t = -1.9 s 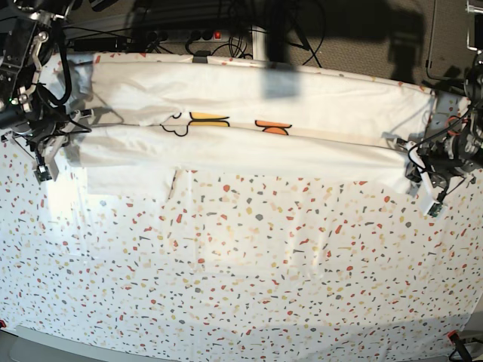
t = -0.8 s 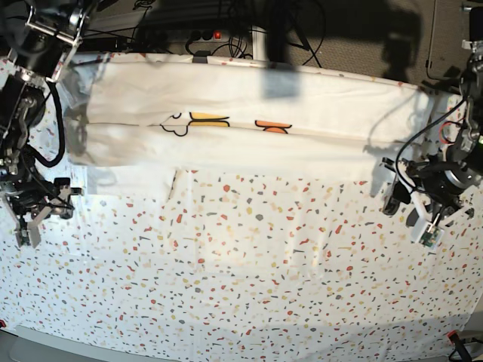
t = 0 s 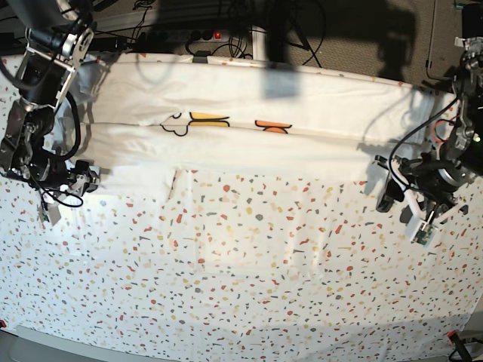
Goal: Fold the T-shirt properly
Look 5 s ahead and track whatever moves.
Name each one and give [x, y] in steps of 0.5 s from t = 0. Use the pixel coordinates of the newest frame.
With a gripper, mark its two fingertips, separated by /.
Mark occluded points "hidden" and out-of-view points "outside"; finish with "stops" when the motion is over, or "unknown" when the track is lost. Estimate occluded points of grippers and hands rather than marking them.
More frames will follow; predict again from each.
white T-shirt: [238, 126] [238, 126] [239, 125] [239, 122] [234, 115] [231, 112] [231, 112] [235, 114] stops
robot's right gripper: [96, 198]/[82, 197] [94, 192]/[93, 192] [104, 218]/[104, 218] [141, 158]/[140, 158] [126, 60]/[125, 61] [89, 43]/[88, 43] [94, 58]/[94, 58] [101, 132]/[100, 132] [79, 140]/[78, 140] [73, 153]/[72, 153] [85, 154]/[63, 164]

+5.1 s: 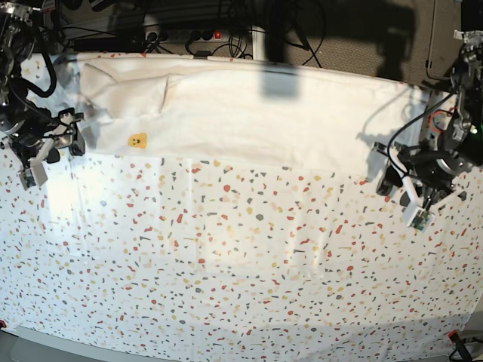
white T-shirt: [238, 115] [238, 115] [238, 117] [238, 120] [238, 123] [238, 139] [238, 151] [239, 149] [240, 151] [240, 158] [239, 164]
robot's left gripper: [400, 202]/[381, 192] [360, 161]/[340, 153] [358, 157]/[337, 151] [357, 139]/[338, 135] [356, 146]/[337, 143] [359, 180]/[341, 178] [364, 197]/[347, 196] [372, 202]/[352, 198] [376, 155]/[357, 151] [373, 163]/[355, 159] [371, 177]/[353, 173]
robot's right gripper: [86, 160]/[65, 170] [105, 156]/[84, 164] [116, 142]/[96, 148] [117, 135]/[98, 139] [123, 156]/[105, 158] [145, 169]/[125, 173] [137, 194]/[118, 196] stops

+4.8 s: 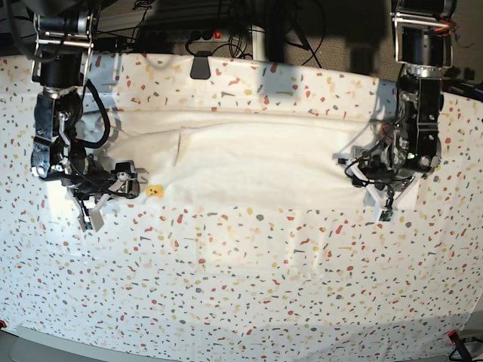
white T-shirt: [239, 162] [239, 167] [239, 172] [239, 176] [239, 179] stops
robot's left gripper: [372, 169]/[354, 165] [371, 184]/[354, 180] [371, 186]/[354, 182] [374, 200]/[356, 196] [380, 212]/[362, 209] [393, 229]/[376, 226] [416, 243]/[401, 242] [428, 197]/[416, 198] [410, 195]/[399, 196] [420, 190]/[408, 190] [433, 193]/[419, 193]
robot's right gripper: [138, 195]/[118, 197] [134, 206]/[114, 208] [132, 214]/[113, 215] [134, 213]/[115, 215] [134, 232]/[114, 234] [136, 255]/[116, 261] [151, 206]/[129, 220] [170, 115]/[148, 136] [174, 99]/[152, 119] [172, 96]/[151, 117] [177, 96]/[155, 117]

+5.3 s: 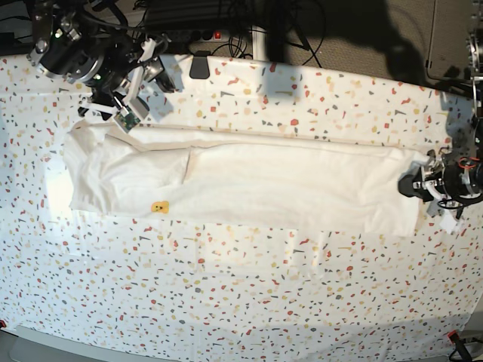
white T-shirt: [241, 181] [238, 182] [234, 183] [227, 183] [196, 182] [187, 183] [187, 186] stops
robot's left gripper: [410, 181]/[398, 181] [406, 186]/[399, 186] [402, 191]/[401, 192] [368, 212]/[366, 212] [267, 177]/[265, 176] [250, 175]/[248, 175] [249, 187]/[247, 187] [229, 187]/[227, 186] [221, 181]/[204, 178] [203, 219]/[189, 217] [217, 248]/[198, 243]
robot's right gripper: [178, 96]/[157, 117] [180, 94]/[159, 115] [182, 94]/[160, 115] [183, 96]/[161, 116] [183, 97]/[162, 117] [183, 97]/[162, 117] [183, 97]/[162, 117] [183, 97]/[162, 117] [183, 97]/[162, 117] [165, 125]/[140, 140] [51, 183]/[32, 182]

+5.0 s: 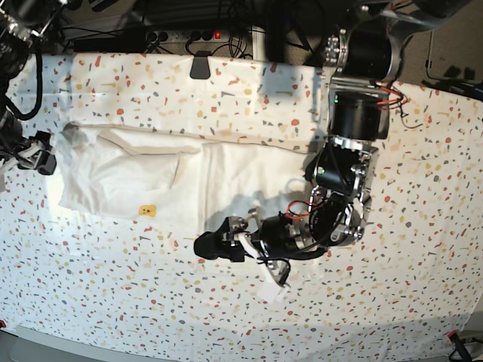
white T-shirt: [186, 188] [186, 188] [186, 188] [186, 188] [186, 188] [186, 188] [187, 187] [189, 185] [190, 185] [192, 185] [202, 193]
robot's left gripper: [217, 248]/[198, 243] [217, 249]/[198, 244] [217, 246]/[198, 241] [217, 246]/[198, 241] [215, 246]/[196, 240] [215, 246]/[197, 239] [215, 245]/[197, 238] [232, 221]/[214, 211] [279, 234]/[262, 222] [289, 194]/[272, 184] [286, 190]/[270, 180]
robot's right gripper: [51, 183]/[32, 182] [13, 203]/[1, 196] [1, 209]/outside [3, 205]/outside [33, 204]/[21, 189] [75, 202]/[62, 187] [87, 185]/[77, 171] [82, 178]/[71, 164] [109, 171]/[96, 162] [116, 160]/[111, 156] [108, 204]/[107, 203]

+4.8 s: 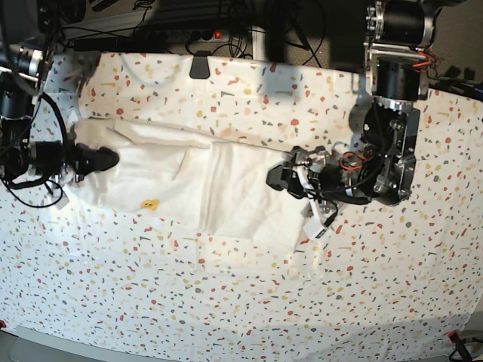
white T-shirt: [192, 185] [217, 206] [233, 207] [250, 205] [267, 203] [270, 203] [272, 202] [275, 201] stops
robot's left gripper: [287, 186]/[271, 176] [273, 196]/[255, 187] [335, 219]/[314, 212] [350, 176]/[329, 169] [349, 176]/[328, 168] [343, 176]/[322, 170] [343, 176]/[322, 170] [361, 177]/[340, 169] [371, 184]/[350, 175] [415, 212]/[393, 206] [334, 252]/[309, 240]
robot's right gripper: [113, 169]/[112, 169] [139, 239]/[138, 238] [193, 238]/[192, 238] [230, 228]/[228, 227] [258, 225]/[256, 225] [278, 225]/[276, 225] [288, 225]/[273, 223] [317, 232]/[304, 229] [319, 256]/[305, 254] [302, 274]/[286, 272] [217, 288]/[197, 289]

